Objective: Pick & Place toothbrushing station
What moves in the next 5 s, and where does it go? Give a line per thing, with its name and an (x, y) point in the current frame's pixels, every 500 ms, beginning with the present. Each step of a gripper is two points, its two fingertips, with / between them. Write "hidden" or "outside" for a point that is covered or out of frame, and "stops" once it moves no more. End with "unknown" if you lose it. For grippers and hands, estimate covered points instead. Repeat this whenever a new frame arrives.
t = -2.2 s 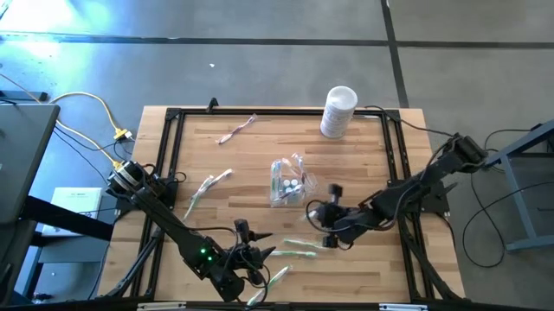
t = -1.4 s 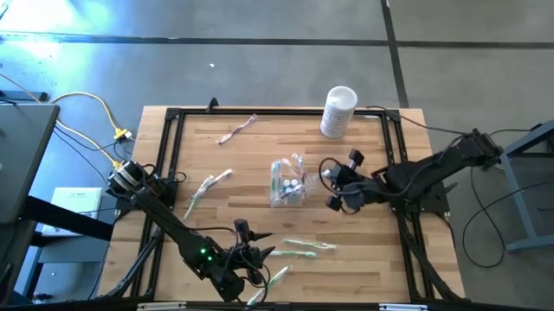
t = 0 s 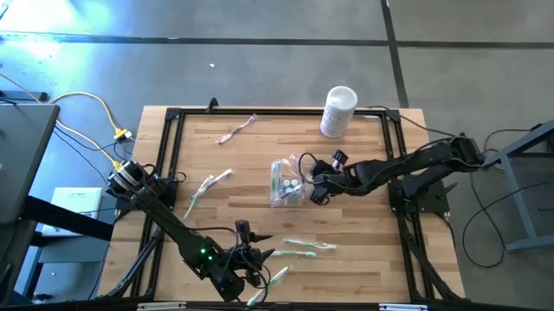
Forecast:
robot's right gripper: (313, 172)/(313, 172) (311, 176)/(313, 172) (311, 176)/(315, 168) (315, 197)/(316, 190) (325, 224)/(323, 215) (338, 247)/(334, 238) (336, 244)/(332, 235) (332, 250)/(329, 241) (330, 253)/(328, 244) (327, 253)/(325, 245) (325, 251)/(325, 247)

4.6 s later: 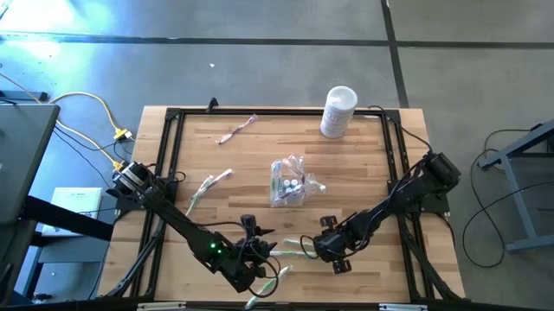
wrapped green toothbrush: (310, 244) (310, 244) (310, 244) (310, 242) (309, 240) (309, 239) (307, 238) (306, 238) (304, 237) stops
robot's left gripper: (275, 230)/(277, 242) (275, 230)/(277, 242) (275, 230)/(277, 242) (275, 230)/(277, 242) (276, 227)/(279, 239) (294, 223)/(294, 235) (301, 230)/(300, 242) (306, 230)/(305, 242) stops
robot's right gripper: (327, 253)/(325, 246) (325, 251)/(325, 248) (326, 250)/(326, 250) (326, 246)/(326, 246) (327, 242)/(327, 242) (326, 240)/(326, 240) (323, 236)/(323, 236) (321, 234)/(321, 234) (320, 234)/(320, 234) (317, 234)/(317, 234) (313, 233)/(313, 233)

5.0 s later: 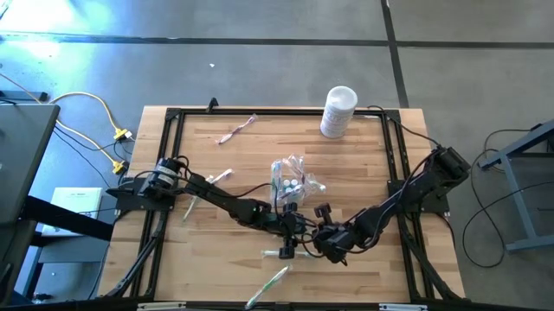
wrapped green toothbrush: (301, 237) (299, 240) (297, 243) (297, 245) (297, 245) (295, 247) (294, 244) (294, 241) (292, 223) (281, 201) (279, 187)
robot's left gripper: (306, 230)/(306, 241) (306, 231)/(306, 242) (304, 235)/(304, 238) (305, 241)/(304, 246) (303, 241)/(302, 250) (299, 242)/(299, 250) (296, 240)/(296, 244) (297, 240)/(297, 240) (293, 223)/(293, 223) (273, 195)/(273, 195) (269, 191)/(269, 191)
robot's right gripper: (313, 233)/(313, 233) (311, 233)/(311, 233) (311, 233)/(311, 233) (313, 233)/(313, 233) (313, 236)/(313, 236) (310, 248)/(310, 248) (309, 256)/(309, 256) (315, 248)/(315, 248) (342, 236)/(342, 236) (344, 232)/(344, 232) (341, 237)/(341, 237)

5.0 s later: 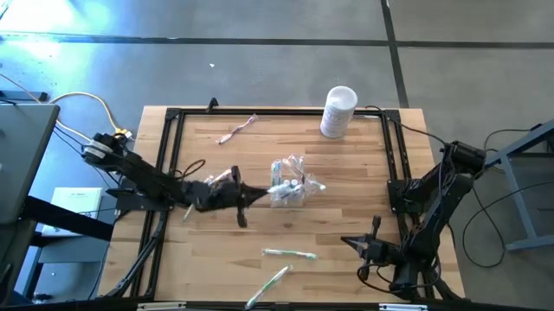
robot's left gripper: (269, 191)/(269, 191) (280, 180)/(280, 180) (289, 180)/(289, 180) (288, 188)/(288, 188) (276, 191)/(276, 191) (276, 195)/(276, 195) (275, 196)/(275, 196) (275, 198)/(275, 200) (275, 196)/(275, 203) (264, 199)/(265, 206) (227, 188)/(230, 194)

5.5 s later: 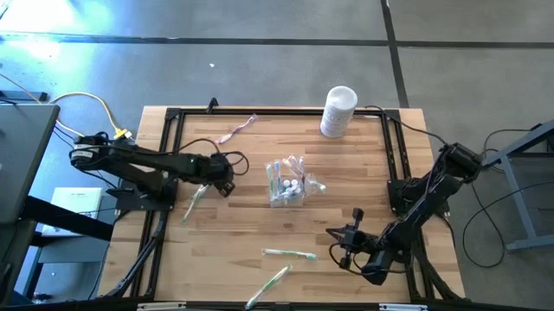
wrapped pink toothbrush: (212, 183) (212, 183) (215, 186) (221, 198) (239, 226) (249, 245) (258, 264) (265, 271) (268, 274) (270, 273) (276, 270)
wrapped green toothbrush: (196, 201) (196, 200) (204, 200) (235, 233) stops
robot's left gripper: (219, 172)/(224, 176) (221, 175)/(226, 180) (224, 181)/(224, 181) (237, 186)/(237, 187) (250, 217)/(250, 217) (268, 254)/(268, 254) (279, 266)/(279, 266) (285, 266)/(285, 266) (283, 272)/(283, 272) (284, 272)/(284, 272) (289, 268)/(289, 268)
robot's right gripper: (326, 229)/(326, 229) (323, 230)/(323, 230) (323, 232)/(323, 232) (320, 238)/(320, 238) (315, 254)/(315, 254) (307, 260)/(306, 255) (305, 267)/(302, 253) stops

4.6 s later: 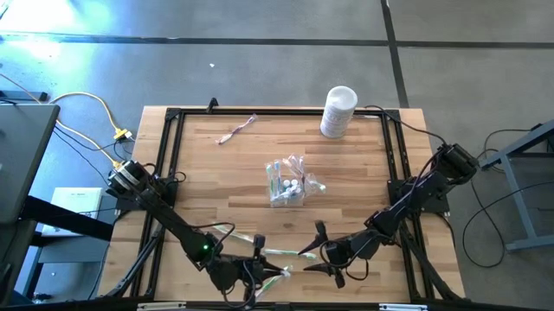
wrapped pink toothbrush: (270, 273) (278, 269) (283, 266) (291, 260) (294, 257) (296, 257) (299, 257) (312, 251) (325, 216) (318, 198) (310, 180)
robot's left gripper: (284, 272)/(284, 272) (291, 268)/(291, 268) (295, 264)/(295, 264) (300, 260)/(300, 260) (301, 257)/(301, 257) (301, 257)/(301, 257) (301, 253)/(301, 258) (300, 250)/(299, 264) (294, 249)/(294, 262) stops
robot's right gripper: (304, 269)/(299, 255) (303, 269)/(299, 255) (304, 269)/(299, 255) (304, 270)/(299, 257) (300, 265)/(296, 252) (300, 263)/(299, 262) (300, 263)/(300, 262) (312, 256)/(311, 255) (322, 217)/(322, 216) (314, 188)/(314, 187) (311, 179)/(312, 178)

